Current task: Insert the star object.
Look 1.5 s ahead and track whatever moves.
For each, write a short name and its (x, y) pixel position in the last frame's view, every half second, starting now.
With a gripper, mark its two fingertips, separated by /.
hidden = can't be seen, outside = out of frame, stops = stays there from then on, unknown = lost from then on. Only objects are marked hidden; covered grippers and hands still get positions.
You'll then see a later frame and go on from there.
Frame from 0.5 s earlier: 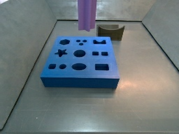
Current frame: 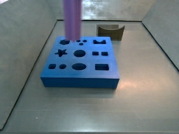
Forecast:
purple star peg: (72, 17) (57, 24) (58, 31) (54, 38)
robot gripper: outside (48, 13)/(65, 15) (49, 22)/(65, 24) (46, 30)/(59, 33)

